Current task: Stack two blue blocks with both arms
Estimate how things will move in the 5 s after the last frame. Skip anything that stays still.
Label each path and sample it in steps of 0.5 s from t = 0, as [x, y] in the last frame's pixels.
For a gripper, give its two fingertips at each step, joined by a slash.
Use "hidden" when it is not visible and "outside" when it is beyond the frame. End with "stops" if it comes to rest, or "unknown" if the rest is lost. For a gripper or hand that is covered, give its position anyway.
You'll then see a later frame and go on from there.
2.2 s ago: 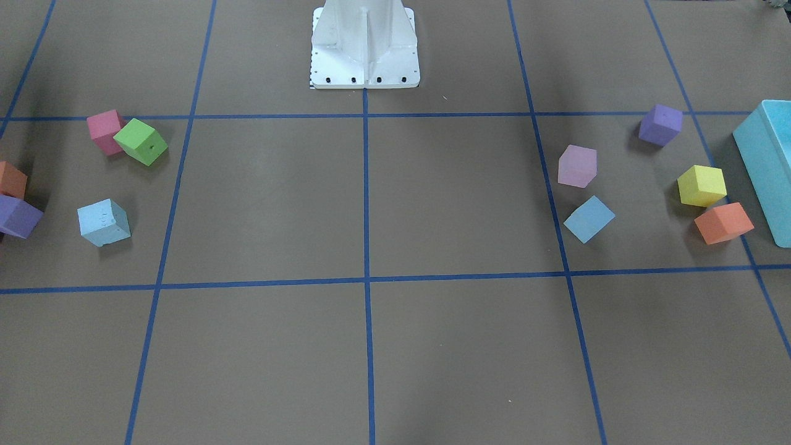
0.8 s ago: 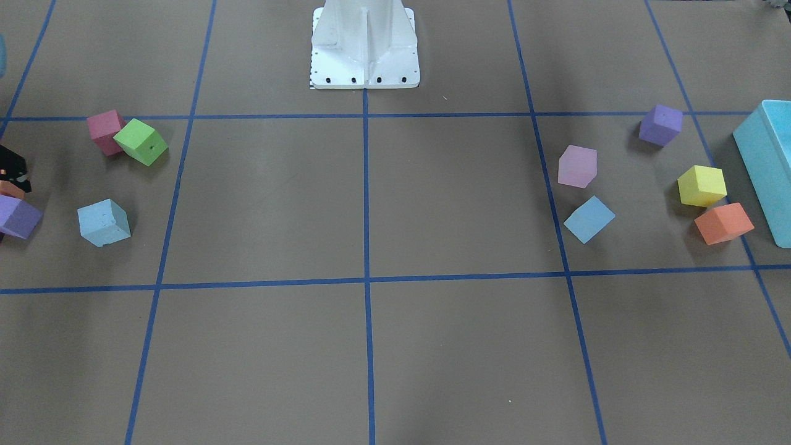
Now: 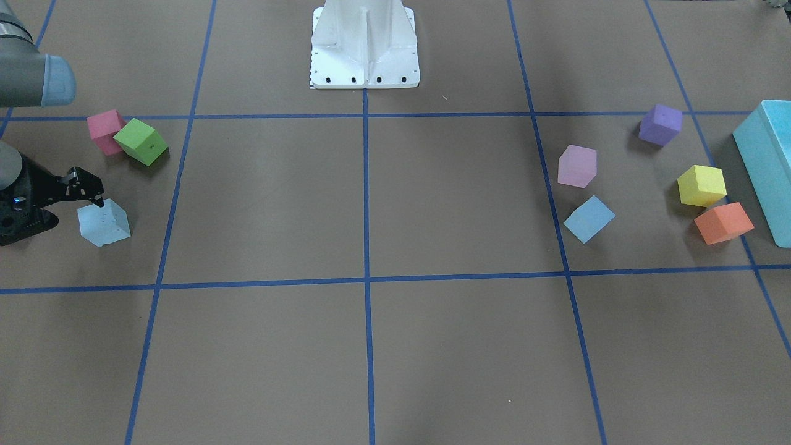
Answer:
light blue block: [104, 222] [104, 222] [105, 223] [118, 228] [131, 232] [179, 231] [273, 215] [366, 198] stops
robot's right gripper: [100, 207]/[51, 224] [113, 218]/[66, 231] [123, 220]/[76, 233] [127, 221]/[82, 233] [128, 225]/[99, 234] [195, 231]/[166, 239] [318, 219]/[290, 220] [383, 205]/[355, 204] stops

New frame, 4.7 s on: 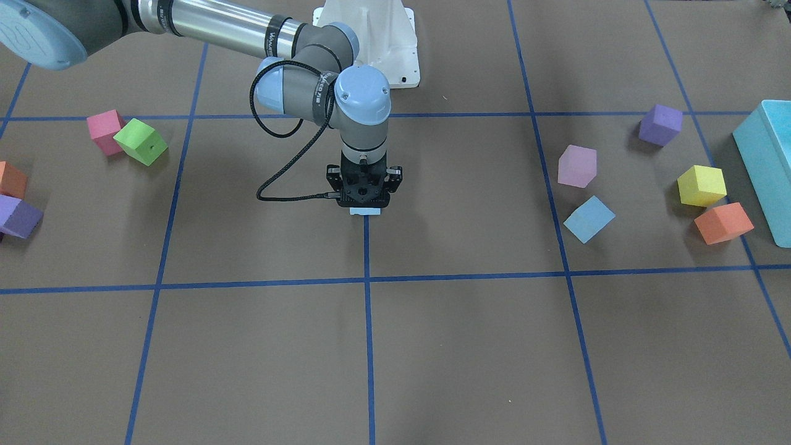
robot's left gripper: outside outside outside outside outside outside/[777, 166] [702, 205]/[656, 190] [644, 196]/[606, 201] [625, 191]/[595, 209] [610, 195]/[580, 214] [604, 208]/[573, 227]
robot's right gripper: [381, 204]/[355, 203] [384, 204]/[356, 204] [393, 206]/[346, 206] [326, 223]/[270, 225] [125, 244]/[59, 253] outside outside outside stops

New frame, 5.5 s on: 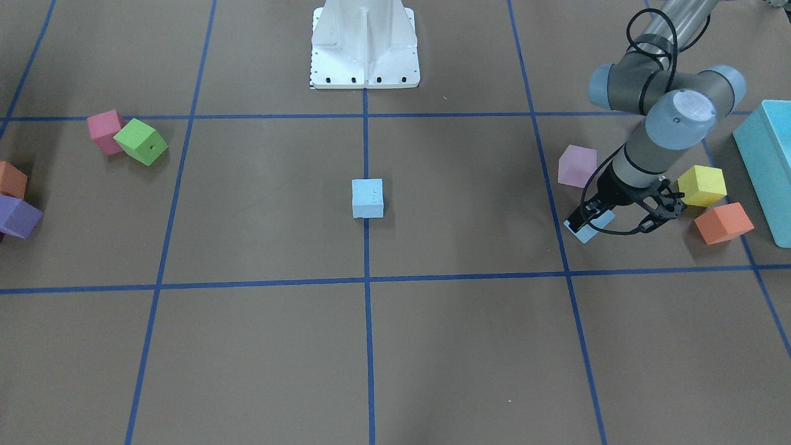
light blue block: [590, 219] [567, 216] [544, 212] [507, 205] [436, 190] [388, 182] [371, 184] stops
robot's left gripper: [604, 212]/[573, 230] [602, 216]/[572, 233] [587, 218]/[566, 227] [510, 205]/[485, 213] [425, 186]/[397, 188] [399, 187]/[371, 186] [385, 189]/[357, 187] [381, 185]/[355, 184] [378, 186]/[352, 185] stops

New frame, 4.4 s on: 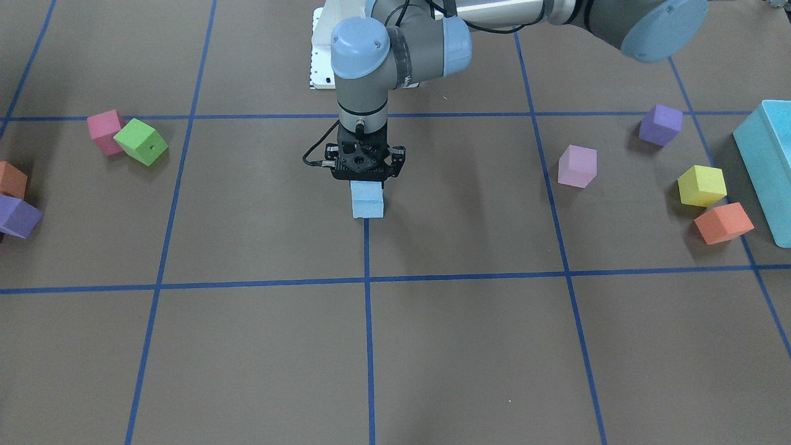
robot's left gripper: [380, 188]/[353, 186] [380, 191]/[354, 190] [381, 194]/[355, 193] [382, 197]/[353, 196] [389, 191]/[343, 189] [431, 177]/[381, 172] [552, 183]/[503, 174] [722, 192]/[669, 180] outside/[773, 152] outside outside

